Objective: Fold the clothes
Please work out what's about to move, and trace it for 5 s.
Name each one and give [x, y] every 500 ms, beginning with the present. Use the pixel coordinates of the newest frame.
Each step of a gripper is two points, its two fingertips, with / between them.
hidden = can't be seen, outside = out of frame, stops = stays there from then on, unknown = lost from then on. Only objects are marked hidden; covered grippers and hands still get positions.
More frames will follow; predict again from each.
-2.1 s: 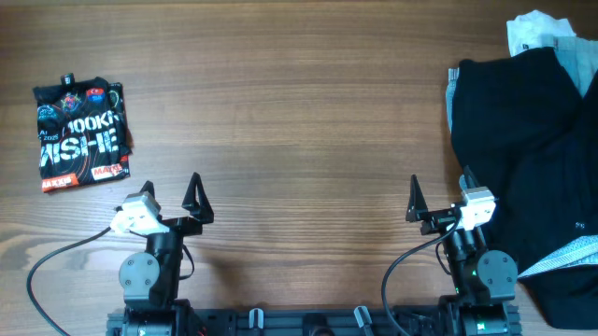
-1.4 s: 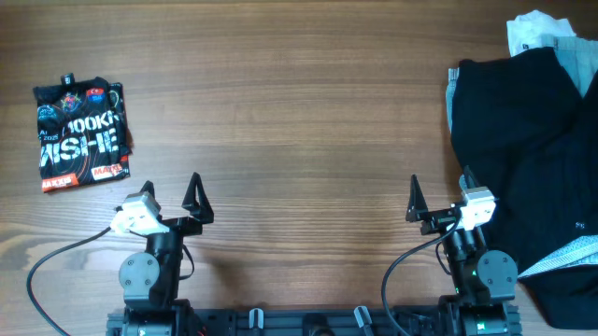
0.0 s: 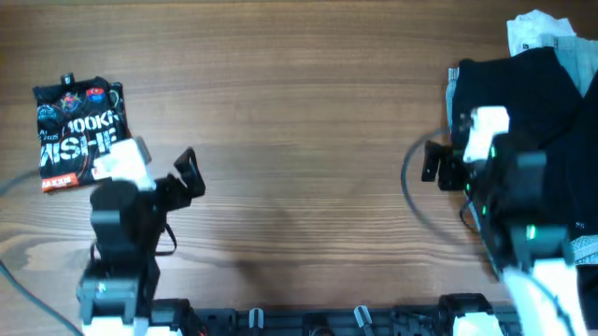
black shorts: [534, 154] [534, 152] [533, 150] [533, 147] [462, 151] [411, 147] [377, 144] [293, 134] [259, 131] [246, 131] [246, 131]
robot's left gripper: [142, 165]/[190, 153] [149, 162]/[196, 148] [149, 162]/[196, 148] [148, 160]/[196, 146] [148, 156]/[195, 143] [197, 156]/[236, 147] [291, 206]/[317, 198] [201, 134]/[202, 134] [165, 200]/[206, 174] [219, 252]/[244, 232] [221, 252]/[241, 231]
robot's right gripper: [428, 144]/[481, 142] [460, 171]/[502, 188] [471, 196]/[486, 202] [470, 156]/[471, 156] [314, 131]/[321, 129] [374, 135]/[421, 139] [397, 137]/[444, 145] [403, 139]/[451, 147] [391, 141]/[438, 149] stops

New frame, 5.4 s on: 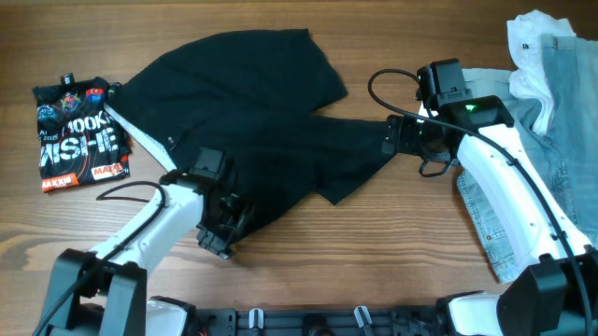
black shorts: [246, 131] [241, 138] [235, 146] [235, 146] [242, 122] [249, 98] [268, 78] [307, 26] [308, 53] [296, 108] [295, 147]
robot's left gripper: [235, 251]/[252, 222] [237, 244]/[246, 224] [178, 250]/[178, 250] [176, 246]/[176, 246] [175, 242]/[175, 242] [126, 91]/[126, 91] [105, 67]/[105, 66] outside [182, 49]/[182, 48] [205, 172]/[205, 172] [163, 232]/[186, 220]
robot's right gripper: [388, 142]/[435, 150] [388, 142]/[435, 150] [367, 164]/[403, 174] [349, 203]/[382, 219] [363, 198]/[364, 198] [417, 81]/[418, 81] [496, 27]/[497, 27] outside [452, 33]/[453, 33] [429, 152]/[430, 152] [432, 206]/[447, 212]

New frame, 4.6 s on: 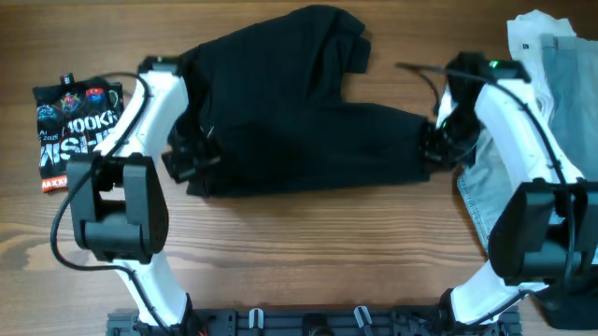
black shorts: [295, 116] [295, 155] [297, 155] [300, 155] [301, 155] [301, 155] [302, 155] [306, 154] [311, 152] [305, 146] [295, 139]
robot's left gripper: [205, 191]/[206, 191] [156, 231]/[181, 218] [186, 155]/[206, 141] [216, 145]/[235, 134] [216, 146]/[235, 135] [217, 147]/[235, 137] [217, 147]/[235, 137] [217, 148]/[235, 138] [214, 137]/[231, 128] [180, 138]/[201, 124] [187, 121]/[201, 112]
robot's right gripper: [426, 170]/[426, 170] [435, 206]/[455, 213] [389, 97]/[415, 100] [338, 58]/[358, 67] [349, 49]/[360, 64] [344, 37]/[359, 63] [346, 47]/[354, 72] [366, 52]/[367, 52] [415, 94]/[437, 101] [408, 120]/[433, 127] [408, 125]/[433, 131]

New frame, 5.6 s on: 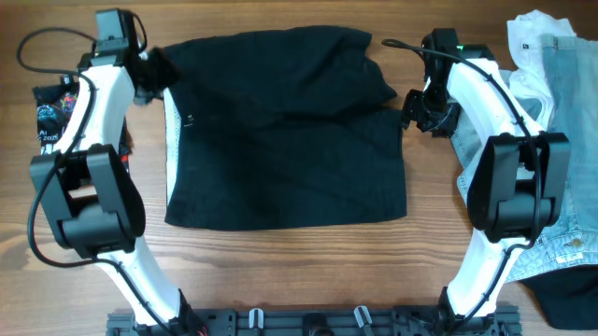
black shorts: [284, 131] [287, 137] [291, 143] [291, 143] [291, 143] [291, 143] [289, 142] [284, 136] [282, 125] [274, 119] [288, 121]
robot's left gripper: [157, 93]/[182, 75] [209, 170]/[237, 156] [210, 198]/[238, 184] [172, 184]/[206, 165] [186, 245]/[202, 224] [187, 248]/[200, 231] [194, 237]/[194, 237] [178, 215]/[179, 215] [163, 138]/[163, 138] [138, 161]/[155, 128] [160, 165]/[191, 135]
robot's right gripper: [407, 126]/[434, 133] [374, 90]/[395, 96] [422, 99]/[431, 103] [418, 148]/[455, 173] [395, 210]/[423, 239] [382, 212]/[408, 237] [394, 231]/[395, 231] [438, 150]/[439, 150] [381, 61]/[381, 61] [370, 85]/[388, 89] [406, 130]/[414, 132]

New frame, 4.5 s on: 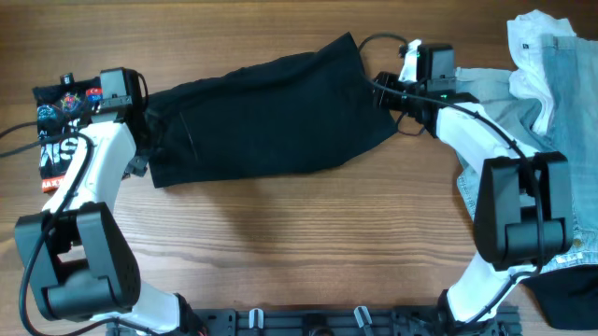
black shorts: [274, 119] [288, 121] [313, 123] [293, 143] [262, 155] [278, 157] [305, 161] [307, 164] [330, 168] [339, 171] [229, 161]
robot's left gripper: [138, 161]/[155, 128] [160, 165]/[191, 135] [205, 139]/[223, 127] [191, 141]/[192, 141] [189, 136]/[189, 136] [209, 133]/[210, 133] [288, 120]/[308, 114] [241, 118]/[264, 109] [234, 172]/[257, 163] [299, 151]/[318, 149] [89, 80]/[90, 79]
robot's right gripper: [370, 85]/[388, 89] [406, 130]/[414, 132] [416, 119]/[435, 123] [323, 147]/[329, 146] [247, 190]/[254, 188] [354, 162]/[360, 161] [363, 169]/[371, 169] [334, 172]/[343, 170] [372, 137]/[393, 136] [370, 140]/[393, 138] [401, 116]/[438, 117]

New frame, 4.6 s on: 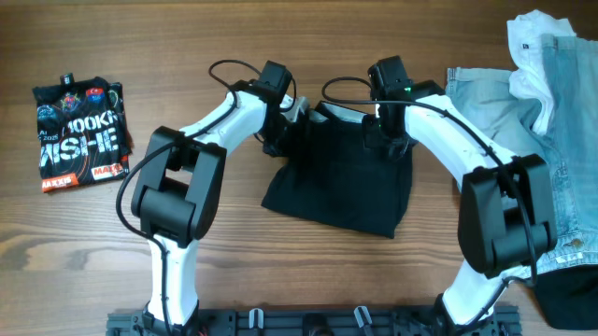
black shorts: [340, 172] [201, 158] [77, 147] stops
robot's left gripper: [310, 153]/[310, 153] [47, 99]/[48, 98] [19, 178]/[43, 131] [174, 123]/[219, 110] [156, 166]/[207, 151] [131, 211]/[185, 199] [133, 217]/[186, 205] [133, 217]/[187, 205] [133, 217]/[187, 205] [140, 194]/[188, 184] [154, 182]/[198, 175]
robot's right gripper: [371, 141]/[394, 139] [401, 116]/[438, 117] [400, 115]/[439, 116] [373, 113]/[415, 116] [432, 128]/[482, 133] [436, 187]/[489, 188] [422, 182]/[474, 172] [407, 179]/[456, 168] stops

